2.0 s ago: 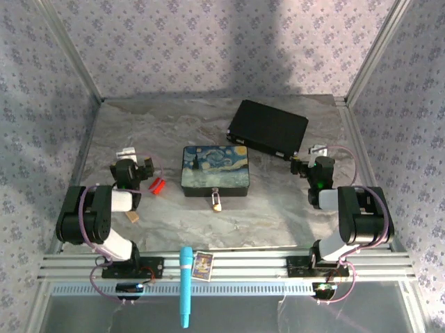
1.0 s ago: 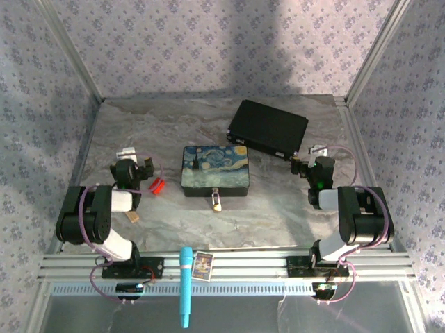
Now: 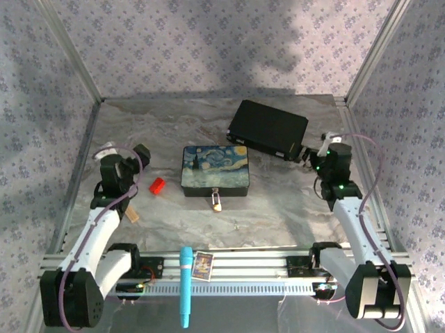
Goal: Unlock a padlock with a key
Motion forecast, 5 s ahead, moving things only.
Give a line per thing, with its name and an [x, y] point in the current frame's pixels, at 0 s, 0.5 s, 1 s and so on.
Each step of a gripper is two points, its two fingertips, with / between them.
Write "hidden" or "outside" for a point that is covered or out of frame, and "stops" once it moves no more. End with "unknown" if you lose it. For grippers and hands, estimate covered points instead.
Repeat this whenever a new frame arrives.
small silver key: [236, 227] [236, 227] hidden hidden hidden hidden [221, 200] [214, 196] [209, 195] [205, 187] [203, 185]
left gripper: [113, 146]/[143, 146] [174, 175]/[197, 181] [179, 182]/[201, 190] [179, 183]/[199, 192] [179, 182]/[198, 191] [195, 186]/[206, 194] [207, 185]/[212, 192] [204, 186]/[209, 192] [203, 187]/[208, 194] [200, 181]/[206, 189] [199, 176]/[204, 182]
right gripper: [302, 148]/[330, 141] [247, 196]/[265, 182] [228, 221]/[243, 216] [231, 228]/[240, 221] [234, 228]/[237, 225] [232, 214]/[236, 211] [222, 201]/[224, 198] [215, 197]/[217, 194] [210, 197]/[211, 193] [206, 188]/[207, 185] [205, 186]/[205, 183]

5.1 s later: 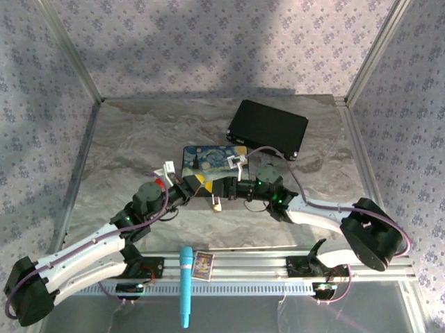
small silver key: [202, 185] [204, 187] [218, 190] [232, 193] [241, 195] [236, 198] [230, 201] [225, 202] [222, 198] stops
brass padlock: [217, 203] [217, 203] [217, 203] [217, 203] [217, 203] hidden hidden hidden [218, 191] stops
Starry Night tin box: [216, 171] [216, 171] [216, 171] [216, 171] [215, 170] [211, 168] [207, 166] [204, 164] stops
left gripper: [199, 175]/[204, 181] [200, 175]/[204, 180] [204, 184]/[210, 190] [209, 194]/[217, 199] [213, 202]/[222, 205] [214, 200]/[221, 201] [215, 199]/[221, 197] [216, 197]/[221, 193] [217, 194]/[221, 190] stops
right gripper: [204, 187]/[205, 183] [206, 188]/[207, 185] [220, 191]/[221, 188] [234, 194]/[235, 191] [244, 198]/[245, 194] [238, 201]/[239, 197] [232, 204]/[233, 200] [227, 205]/[228, 202] [223, 200]/[225, 197] stops

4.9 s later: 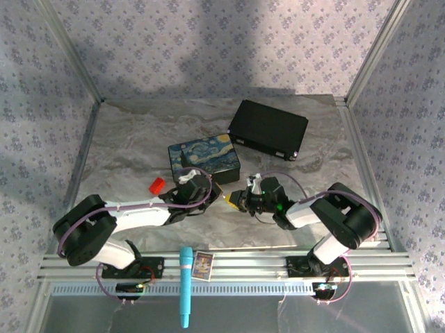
small silver key: [223, 196] [220, 195] [216, 190] [217, 189] [219, 189] [225, 196] [227, 199] [227, 201] [226, 202] stops
brass padlock: [218, 191] [214, 189] [209, 185] [211, 184] [213, 184] [219, 192] [220, 194] [220, 195] stops
Starry Night tin box: [204, 162] [201, 161] [200, 160] [202, 159] [205, 159] [214, 165] [216, 166] stops
left gripper: [217, 194]/[221, 190] [213, 191]/[218, 189] [210, 187]/[214, 185] [211, 187]/[216, 184] [213, 187]/[218, 184] [219, 196]/[223, 192] [220, 198]/[225, 194] stops
right gripper: [225, 199]/[226, 196] [222, 198]/[223, 194] [217, 193]/[218, 189] [218, 191]/[219, 188] [219, 191]/[221, 188] [225, 198]/[227, 193] [232, 208]/[233, 198] [230, 211]/[230, 197] [228, 210]/[227, 198] [226, 208]/[226, 200] [225, 207]/[225, 201]

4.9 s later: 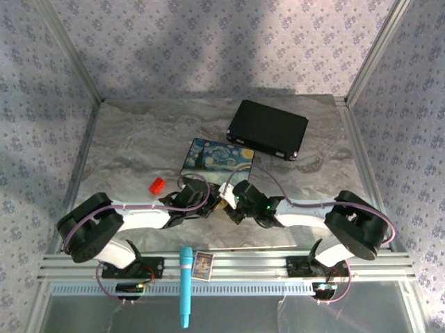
small silver key: [225, 204] [225, 204] [222, 205] [220, 206] [214, 209] [205, 209] [203, 208] [200, 209] [198, 210] [196, 210] hidden
Starry Night tin box: [217, 168] [217, 168] [214, 168] [211, 169] [208, 170] [204, 168] [204, 166] [203, 165] stops
left gripper: [217, 200]/[222, 196] [217, 200]/[222, 197] [215, 202]/[220, 198] [212, 203]/[217, 200] [208, 206]/[213, 203] [201, 206]/[207, 203] [200, 205]/[206, 202] [198, 205]/[205, 203] [197, 205]/[204, 203] [194, 205]/[202, 204] [188, 203]/[197, 205]
right gripper: [225, 207]/[225, 201] [225, 207]/[225, 201] [228, 202]/[228, 195] [230, 198]/[232, 188] [230, 192]/[231, 177] [227, 188]/[228, 172] [225, 187]/[227, 170] stops

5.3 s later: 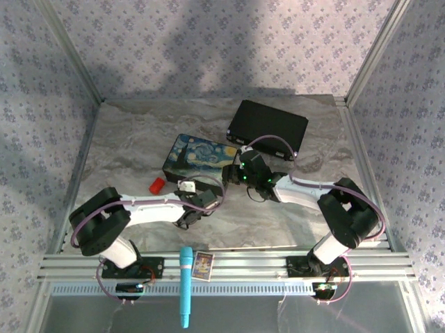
small silver key: hidden hidden [181, 204] hidden hidden hidden hidden hidden hidden hidden [213, 213]
brass padlock: hidden hidden [186, 196] hidden hidden hidden hidden hidden [213, 206] stops
Starry Night tin box: [200, 164] [200, 164] [200, 164] [200, 164] [200, 164] [201, 165] [203, 166] [207, 171] [211, 173] [214, 170] [216, 168]
left gripper: [185, 200]/[195, 205] [177, 191]/[193, 197] [161, 172]/[179, 178] [149, 179]/[165, 185] [150, 187]/[166, 191] [151, 187]/[167, 193] [152, 187]/[167, 193] [175, 189]/[187, 192] [212, 195]/[218, 193] [216, 193]/[222, 190] [220, 190]/[227, 187]
right gripper: [224, 185]/[225, 168] [222, 182]/[223, 166] [220, 177]/[220, 162] [181, 210]/[179, 191] [182, 203]/[184, 194] [184, 204]/[187, 195] [189, 205]/[192, 197] [202, 209]/[205, 201] [211, 212]/[213, 203] [213, 211]/[216, 203] [214, 210]/[218, 203]

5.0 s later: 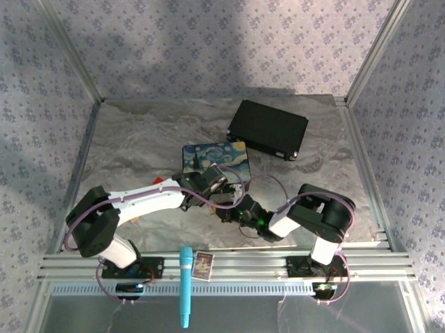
small silver key: [213, 213] [211, 211] hidden hidden hidden hidden hidden hidden [248, 204] [259, 212] [266, 216]
brass padlock: [216, 205] [214, 203] [214, 200] [217, 197] [222, 193] [227, 190] [237, 194] [247, 198] [257, 202] [266, 208] [270, 210]
Starry Night tin box: [216, 168] [216, 167] [216, 166] [216, 164] [216, 162] [216, 162] [213, 162] [211, 162] stops
left gripper: [220, 190]/[227, 187] [222, 189]/[229, 186] [223, 188]/[230, 185] [224, 187]/[231, 182] [226, 185]/[233, 179] [227, 185]/[234, 179] [224, 183]/[232, 178] [221, 182]/[229, 178] [218, 181]/[226, 177] [212, 177]/[220, 172] [207, 176]/[216, 171]
right gripper: [214, 210]/[218, 203] [212, 206]/[216, 200] [211, 204]/[216, 197] [214, 200]/[219, 194] [219, 197]/[224, 190] [224, 194]/[229, 187] [234, 197]/[238, 191] [244, 201]/[247, 195] [254, 205]/[255, 198] [262, 210]/[266, 205] [265, 211]/[275, 210]

